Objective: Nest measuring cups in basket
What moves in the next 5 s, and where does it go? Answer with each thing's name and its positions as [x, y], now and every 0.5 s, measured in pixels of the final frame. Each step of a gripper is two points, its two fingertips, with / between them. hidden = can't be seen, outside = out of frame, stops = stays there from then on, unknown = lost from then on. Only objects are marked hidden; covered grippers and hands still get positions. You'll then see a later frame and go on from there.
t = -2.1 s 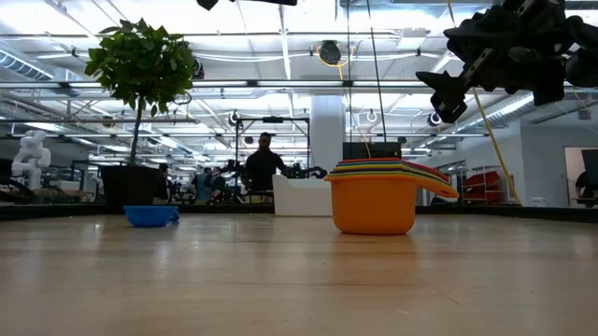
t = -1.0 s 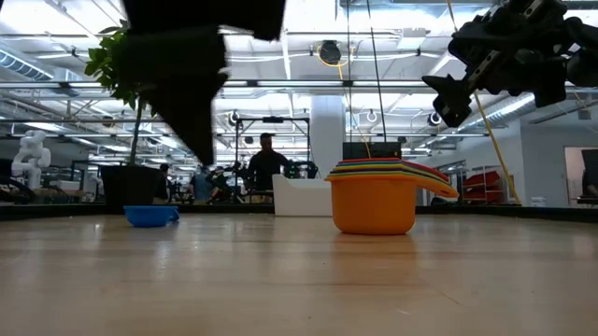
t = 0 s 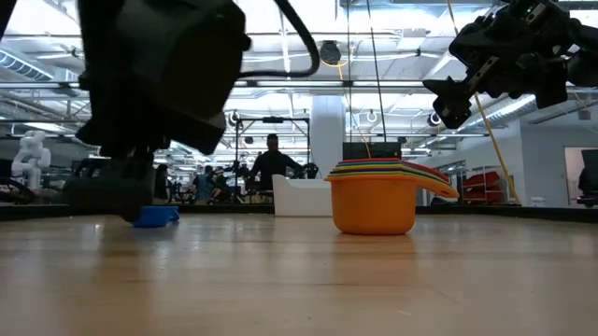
blue measuring cup: [151, 216] [151, 216] [151, 216] [151, 216] [187, 186] [240, 141] hidden hidden hidden hidden hidden
robot's left gripper: [137, 189]/[131, 213] [153, 176]/[166, 188] [173, 190]/[192, 197] [144, 215]/[166, 223] [155, 220]/[156, 221] [328, 52]/[329, 51] outside outside outside outside outside
robot's right gripper: [452, 43]/[425, 81] [452, 43]/[425, 81] [453, 47]/[427, 85] [454, 53]/[427, 91] [451, 43]/[424, 79] [453, 43]/[419, 62] outside outside outside outside outside

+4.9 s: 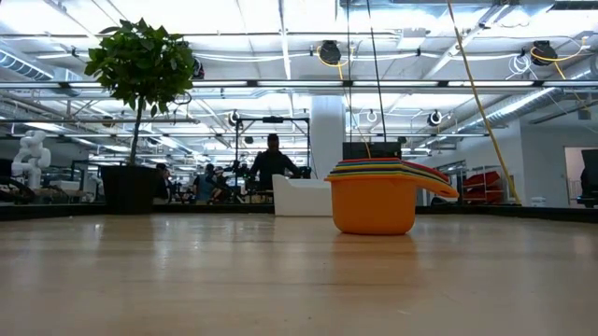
blue measuring cup: hidden [423, 16] [412, 51] [401, 86] [389, 115] [384, 136] [384, 139] [384, 169] [380, 169] [375, 168] [371, 168]
stack of multicolored measuring cups: [381, 194] [381, 194] [381, 194] [381, 194] [381, 194] [381, 194] [381, 194] [381, 194] [376, 194] [371, 194] [366, 193]
robot's left gripper: outside outside [327, 2]/outside [326, 1]/outside [326, 0]/outside [326, 1]/outside [326, 1]/outside [327, 1]/outside [330, 2]/outside [330, 4]/outside [331, 10]/outside
robot's right gripper: outside outside [474, 34]/[474, 34] [447, 65]/[447, 65] [430, 96]/[430, 96] [424, 113]/[424, 113] [426, 121]/[421, 114] [426, 130]/[413, 117] [412, 132]/[402, 129] [404, 122]/[384, 125] [436, 100]/[415, 119]

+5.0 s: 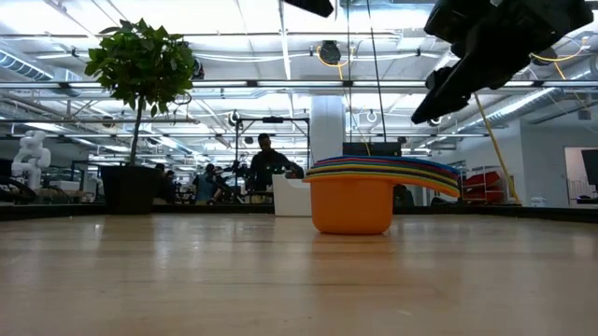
blue measuring cup: [371, 168] [371, 168] [371, 168] [371, 168] [371, 168] [371, 168] [371, 168] [369, 168] [367, 168] [364, 166] [344, 107]
stack of multicolored measuring cups: [366, 193] [366, 193] [366, 193] [366, 193] [366, 193] [366, 193] [366, 193] [364, 193] [362, 193] [360, 193] [342, 128]
robot's left gripper: [331, 10]/outside [339, 46]/[359, 34] [341, 53]/[359, 44] [342, 52]/[359, 43] [342, 52]/[360, 42] [343, 52]/[360, 41] [343, 52]/[360, 41] [343, 52]/[360, 41] [343, 52]/[360, 41] [341, 44]/[359, 30] [314, 12]/outside
robot's right gripper: [436, 100]/[415, 119] [446, 151]/[422, 163] [444, 168]/[420, 180] [444, 197]/[421, 200] [444, 168]/[423, 178] [440, 187]/[421, 192] [436, 189]/[424, 192] [432, 181]/[414, 179] [431, 204]/[413, 199] [424, 198]/[413, 195] [396, 132]/[391, 132]

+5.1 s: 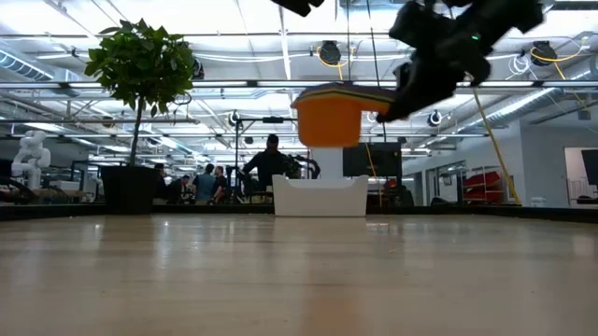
blue measuring cup: [340, 93] [321, 69] [311, 106] [310, 147] [306, 165] [309, 170] [312, 176] [311, 184] stops
stack of multicolored measuring cups: [337, 113] [319, 85] [308, 119] [309, 159] [306, 177] [309, 183] [311, 189] [310, 196] stops
robot's left gripper: [309, 13]/[322, 4] [282, 41]/[292, 42] [251, 80]/[263, 84] [235, 79]/[245, 79] [235, 77]/[245, 78] [236, 77]/[247, 77] [238, 76]/[249, 75] [238, 75]/[249, 74] [240, 62]/[251, 58] [245, 51]/[257, 45] [248, 42]/[264, 31]
robot's right gripper: [387, 122]/[382, 122] [355, 88]/[353, 88] [340, 116]/[339, 116] [339, 154]/[337, 153] [333, 169]/[332, 167] [333, 168]/[333, 166] [331, 182]/[332, 180] [331, 186]/[331, 183] [332, 178]/[334, 172] [329, 109]/[331, 111] [356, 60]/[353, 63]

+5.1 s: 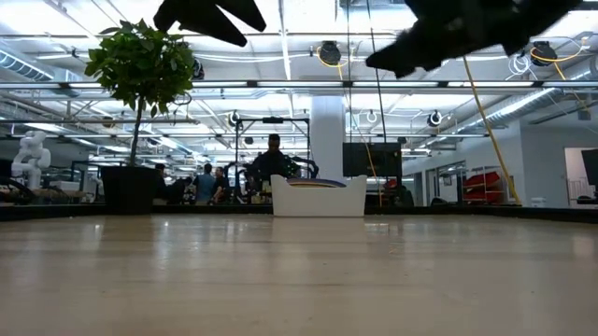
robot's left gripper: [247, 44]/[265, 30] [239, 44]/[256, 32] [248, 45]/[260, 36] [237, 76]/[241, 65] [189, 54]/[187, 51] [164, 51]/[163, 51] [158, 72]/[158, 71] [151, 81]/[151, 81] [151, 77]/[151, 77] [151, 88]/[150, 87] [151, 87]/[151, 86]
robot's right gripper: [367, 60]/[365, 61] [426, 93]/[426, 93] [463, 105]/[463, 105] [469, 118]/[469, 118] [471, 127]/[471, 127] [468, 113]/[468, 113] [470, 96]/[470, 96] [479, 80]/[479, 80] [477, 82]/[477, 82] [465, 95]/[465, 95] [470, 97]/[470, 97]

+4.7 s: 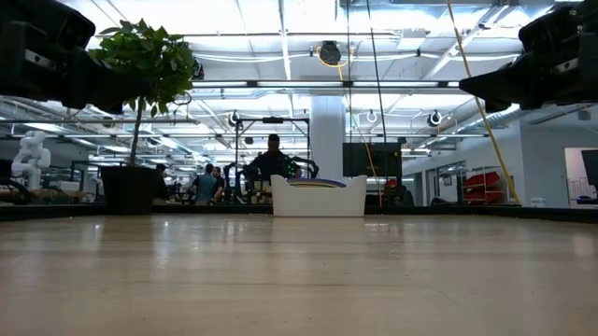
robot's left gripper: [151, 88]/[150, 87] [151, 90]/[150, 90] [145, 114]/[145, 114] [140, 84]/[139, 84] [144, 83]/[144, 83] [147, 87]/[146, 86] stops

